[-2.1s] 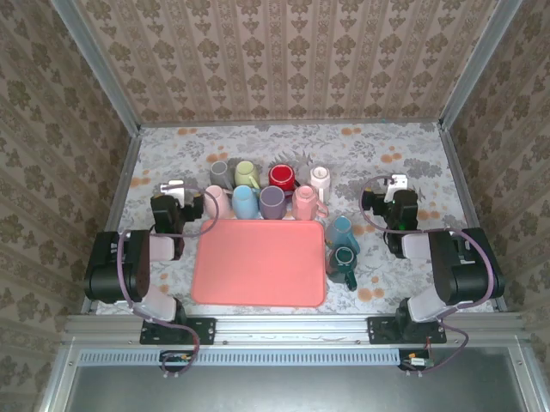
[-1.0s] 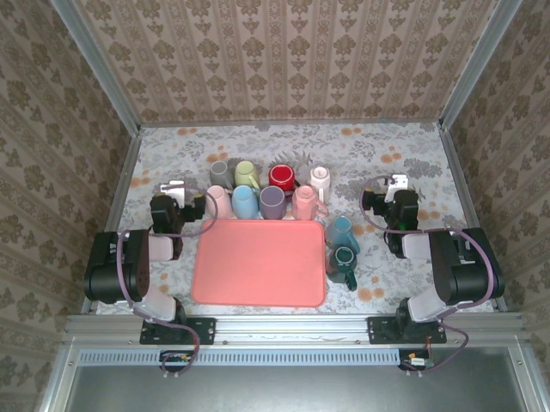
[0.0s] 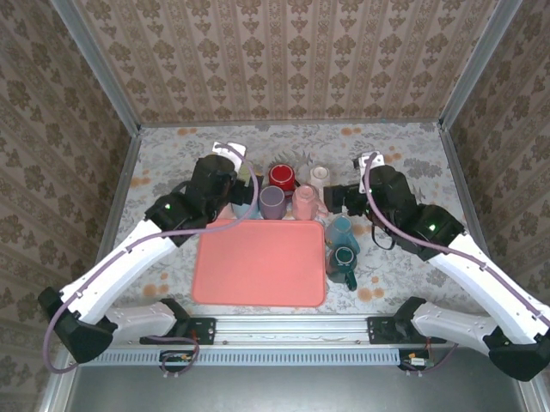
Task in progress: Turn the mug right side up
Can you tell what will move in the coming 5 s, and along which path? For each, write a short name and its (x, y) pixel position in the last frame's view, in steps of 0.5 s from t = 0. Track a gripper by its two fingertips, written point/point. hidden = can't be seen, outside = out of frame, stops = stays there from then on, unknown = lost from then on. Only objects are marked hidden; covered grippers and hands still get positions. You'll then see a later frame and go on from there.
dark green mug: (342, 265) (342, 265) (342, 265) (342, 265) (342, 265) (342, 265) (342, 265) (344, 266) (335, 254) (308, 222) (288, 190)
robot's left gripper: (217, 164)/(253, 175) (213, 204)/(247, 209) (228, 218)/(260, 222) (232, 216)/(264, 213) (237, 192)/(261, 175) (222, 177)/(241, 162) (222, 188)/(246, 176) (234, 234)/(262, 227) (234, 234)/(261, 232) (259, 229)/(274, 232) (276, 218)/(281, 222)
robot's right gripper: (331, 187)/(367, 181) (346, 234)/(380, 230) (344, 246)/(379, 242) (342, 251)/(376, 246) (338, 256)/(372, 254) (336, 252)/(370, 251) (330, 252)/(363, 251) (334, 262)/(361, 260) (338, 253)/(362, 253) (309, 209)/(325, 220) (293, 176)/(299, 190)

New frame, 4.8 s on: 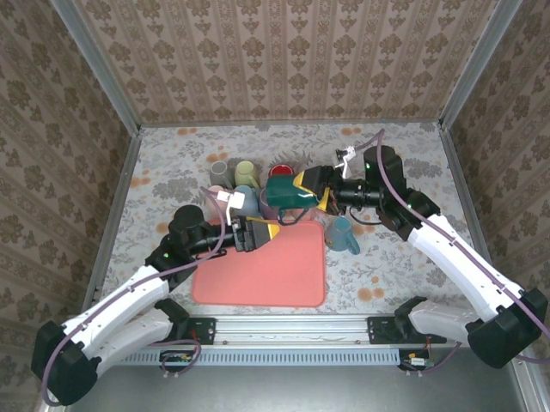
dark green mug: (290, 194) (284, 184) (282, 185) (284, 209) (287, 233) (294, 240) (300, 233) (310, 229) stops
robot's left gripper: (270, 224)/(278, 228) (281, 211)/(282, 215) (282, 207)/(281, 208) (274, 219)/(275, 220) (275, 249)/(278, 252) (278, 255)/(281, 258) (288, 243)/(291, 246) (296, 235)/(303, 242) (292, 230)/(303, 239) (264, 220)/(278, 229) (248, 216)/(262, 223)
robot's right gripper: (296, 183)/(305, 197) (291, 174)/(294, 189) (290, 175)/(292, 189) (298, 178)/(302, 194) (331, 195)/(353, 202) (340, 202)/(367, 205) (345, 204)/(373, 207) (348, 208)/(376, 211) (349, 212)/(378, 213) (336, 224)/(360, 202) (340, 236)/(356, 211)

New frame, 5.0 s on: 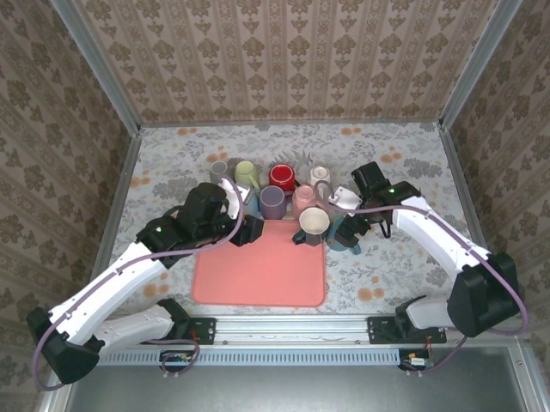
blue flowered mug: (341, 234) (341, 234) (344, 230) (357, 196) (330, 167) (306, 167) (295, 171) (293, 172) (276, 189) (267, 205) (274, 213)
robot's left gripper: (248, 216)/(262, 223) (246, 215)/(260, 222) (246, 215)/(260, 221) (246, 214)/(262, 221) (256, 208)/(272, 216) (276, 202)/(281, 208) (287, 195)/(289, 198) (290, 196)/(291, 196) (274, 204)/(275, 205) (253, 235)/(256, 237) (259, 239)/(263, 241)
robot's right gripper: (340, 236)/(356, 211) (338, 237)/(353, 215) (339, 230)/(350, 218) (353, 195)/(370, 185) (327, 167)/(341, 166) (310, 164)/(315, 167) (304, 170)/(304, 170) (300, 175)/(302, 172) (307, 185)/(314, 178) (320, 198)/(340, 187) (327, 206)/(349, 195)

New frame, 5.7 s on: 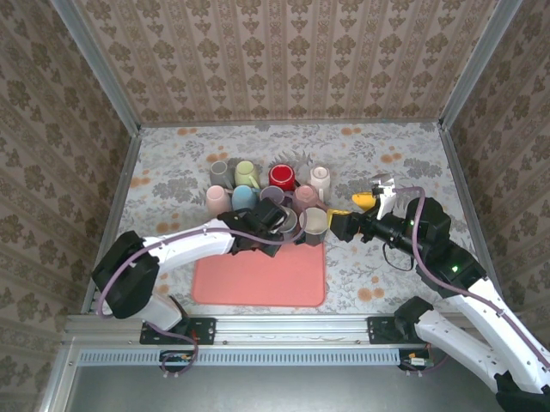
white mug: (319, 183) (319, 183) (319, 183) (319, 183) (319, 183) (319, 183) (319, 183) (322, 181) (332, 171) (310, 145) (297, 136)
robot's left gripper: (271, 238)/(277, 242) (271, 235)/(285, 243) (259, 225)/(277, 234) (233, 203)/(250, 203) (224, 202)/(240, 200) (224, 205)/(239, 202) (222, 204)/(238, 201) (222, 202)/(237, 197) (232, 195)/(244, 187) (254, 176)/(259, 166) (273, 169)/(274, 160)
robot's right gripper: (329, 211)/(352, 197) (328, 211)/(352, 197) (325, 208)/(350, 195) (316, 201)/(341, 194) (310, 170)/(340, 164) (309, 163)/(339, 171) (311, 173)/(334, 181) (319, 174)/(333, 179) (333, 156)/(348, 165) (323, 134)/(333, 146) (315, 126)/(316, 140)

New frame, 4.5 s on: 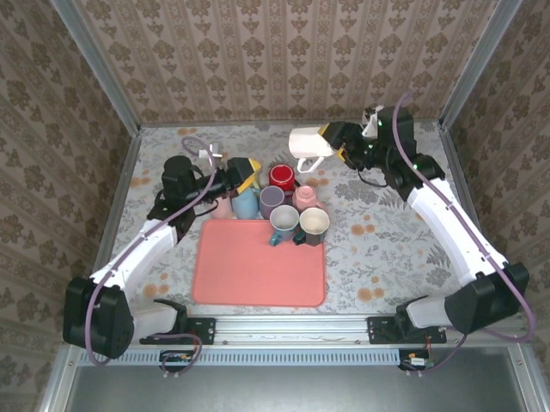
white mug: (310, 145) (297, 136) (292, 136) (292, 144) (274, 164) (259, 185) (256, 203) (253, 220) stops
robot's left gripper: (254, 176)/(259, 166) (273, 169)/(274, 161) (282, 161)/(280, 155) (281, 159)/(281, 158) (262, 179)/(264, 179) (232, 222)/(236, 223) (234, 233)/(237, 234) (243, 230)/(246, 231) (242, 229)/(254, 232) (232, 214)/(250, 218) (230, 187)/(237, 181)
robot's right gripper: (323, 134)/(332, 146) (315, 126)/(316, 140) (312, 129)/(311, 142) (310, 134)/(309, 147) (311, 142)/(316, 159) (321, 159)/(337, 166) (323, 171)/(340, 173) (324, 176)/(343, 175) (326, 178)/(345, 176) (320, 180)/(344, 181) (306, 193)/(335, 197)

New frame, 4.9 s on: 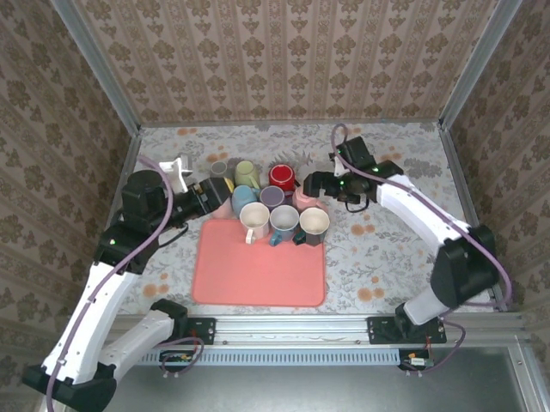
pink faceted mug: (306, 203) (306, 203) (306, 203) (306, 203) (307, 203) (308, 203) (310, 198) (314, 176) (314, 158) (301, 156) (290, 162)
robot's left gripper: (222, 189)/(232, 184) (237, 171)/(234, 163) (224, 150)/(218, 145) (221, 145)/(214, 140) (219, 142)/(213, 138) (220, 140)/(213, 136) (226, 147)/(215, 135) (229, 174)/(237, 155) (268, 196)/(282, 197) (284, 189)/(289, 194) (279, 181)/(280, 190)
robot's right gripper: (308, 190)/(336, 195) (304, 188)/(332, 193) (301, 186)/(329, 190) (304, 189)/(333, 191) (297, 188)/(326, 188) (293, 195)/(321, 193) (300, 196)/(319, 194) (320, 170)/(342, 170) (318, 143)/(329, 157) (311, 138)/(308, 157) (300, 150)/(296, 169)

